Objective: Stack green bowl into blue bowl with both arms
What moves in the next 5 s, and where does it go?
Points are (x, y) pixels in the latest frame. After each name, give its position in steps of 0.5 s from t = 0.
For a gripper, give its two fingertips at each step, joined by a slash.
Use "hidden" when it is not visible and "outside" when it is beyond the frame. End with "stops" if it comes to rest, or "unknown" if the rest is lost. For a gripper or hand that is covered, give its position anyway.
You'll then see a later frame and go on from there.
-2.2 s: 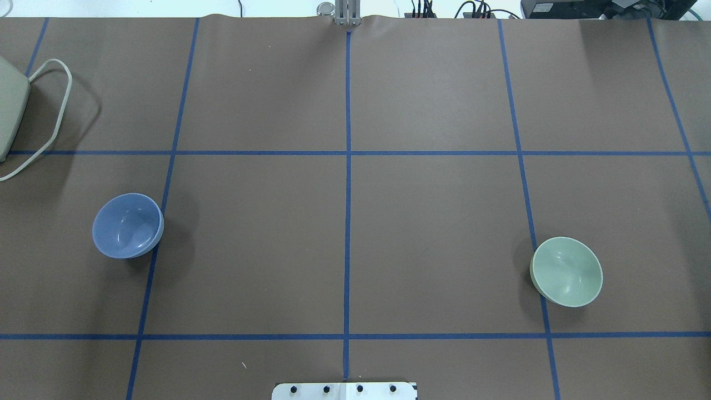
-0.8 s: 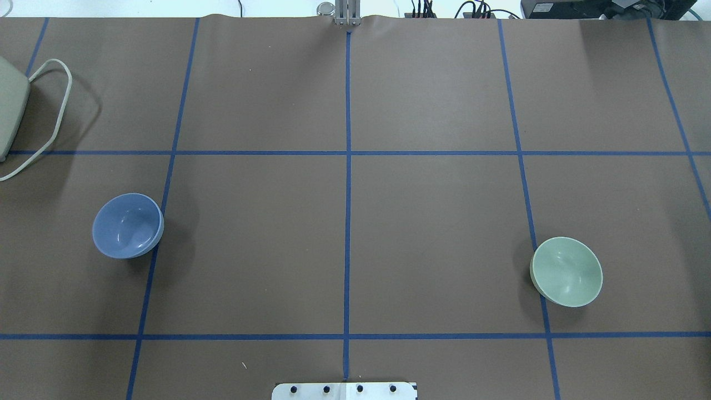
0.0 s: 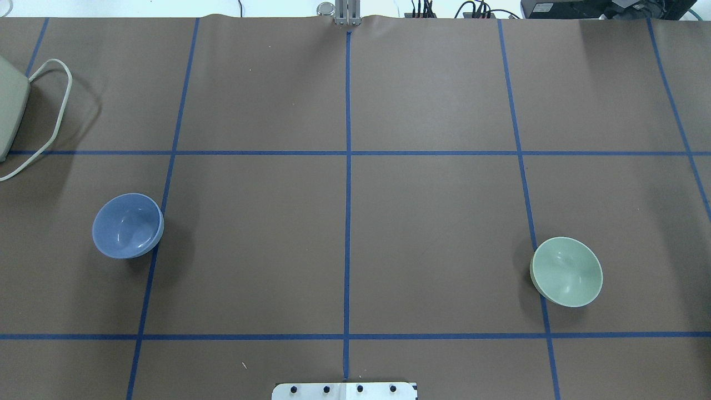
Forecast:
blue bowl: (128, 226) (128, 226) (128, 226) (128, 226) (128, 226) (132, 228) (171, 228) (262, 213) (332, 217) (349, 228) (350, 230)
robot's left gripper: outside outside (7, 180)/(44, 183) (51, 202)/(90, 205) (77, 221)/(108, 226) (101, 229)/(106, 230) (127, 220)/(129, 221) (216, 193)/(218, 193) (307, 215)/(308, 215) (321, 224)/(323, 224) (317, 224)/(326, 225)

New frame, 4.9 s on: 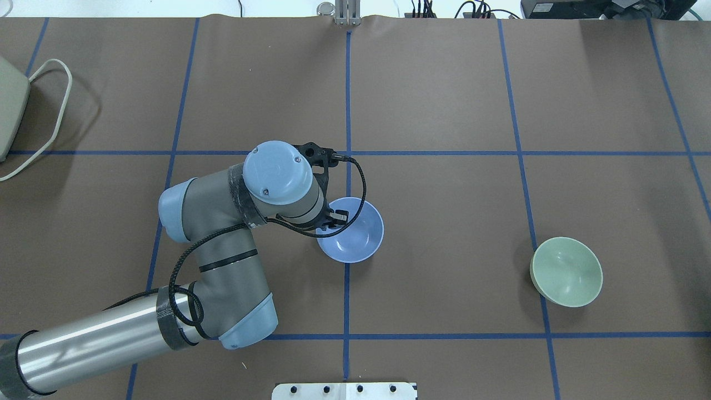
green bowl: (567, 271) (567, 271) (567, 271) (567, 271) (567, 271) (567, 271) (567, 271) (564, 271) (546, 266) (474, 246) (403, 225)
robot's left gripper: (320, 224)/(324, 225) (291, 202)/(328, 207) (163, 130)/(208, 142) outside/(6, 89) outside outside outside outside outside outside outside
robot's right gripper: outside outside (705, 147)/outside (630, 183)/(676, 183) (603, 226)/(648, 221) (585, 258)/(625, 249) (583, 265)/(609, 258) (593, 265)/(595, 265) (584, 256)/(586, 256) (504, 208)/(506, 208) (404, 190)/(406, 190)

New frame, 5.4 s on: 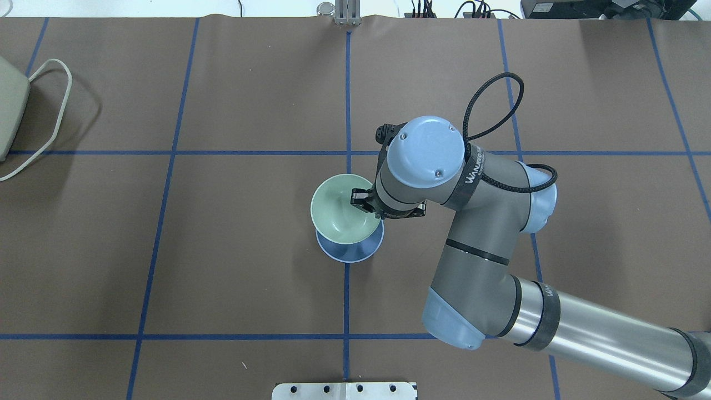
green bowl: (345, 209) (345, 227) stops
robot's right gripper: (380, 213)/(383, 214) (378, 232)/(381, 232) (382, 235)/(384, 235) (377, 229)/(383, 229) (397, 171)/(427, 176) (497, 108)/(541, 108) (646, 111)/(691, 106) outside outside stops

